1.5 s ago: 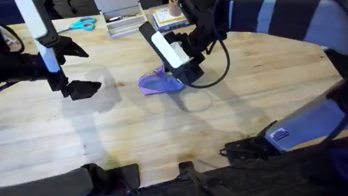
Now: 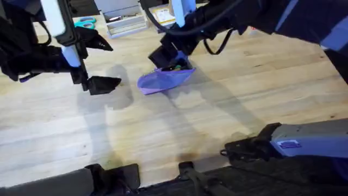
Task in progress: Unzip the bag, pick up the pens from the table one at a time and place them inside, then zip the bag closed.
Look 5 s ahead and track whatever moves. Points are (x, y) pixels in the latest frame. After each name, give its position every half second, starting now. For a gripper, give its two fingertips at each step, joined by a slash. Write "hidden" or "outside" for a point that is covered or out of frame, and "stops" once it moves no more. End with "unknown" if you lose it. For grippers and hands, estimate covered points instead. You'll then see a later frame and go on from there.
robot's left gripper: (112, 49)/(121, 76) (122, 55)/(129, 79) (122, 54)/(130, 79) (122, 54)/(130, 78) (122, 54)/(130, 78) (122, 54)/(130, 78) (122, 54)/(130, 78) (133, 60)/(139, 83) (145, 66)/(148, 83) (148, 74)/(148, 74) (148, 74)/(148, 74)
robot's right gripper: (153, 55)/(170, 35) (140, 50)/(163, 38) (137, 56)/(159, 47) (141, 70)/(161, 61) (144, 76)/(157, 70) (150, 74)/(151, 74) (151, 72)/(151, 72) (150, 60)/(150, 60) (150, 59)/(150, 59) (150, 58)/(150, 58) (172, 47)/(172, 47)

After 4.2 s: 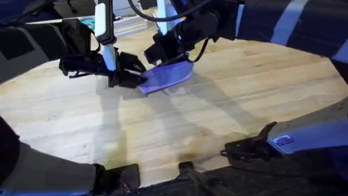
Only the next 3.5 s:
robot's left gripper: (148, 72)/(148, 76) (148, 74)/(148, 74) (149, 74)/(149, 74) (149, 74)/(149, 75) (149, 74)/(149, 75) (149, 74)/(149, 75) (148, 66)/(150, 84) (147, 63)/(150, 86)
robot's right gripper: (149, 59)/(149, 59) (157, 55)/(157, 55) (184, 39)/(184, 39) (210, 34)/(210, 34) (214, 35)/(214, 35) (209, 31)/(231, 33) (217, 30)/(242, 31) (219, 36)/(245, 36)

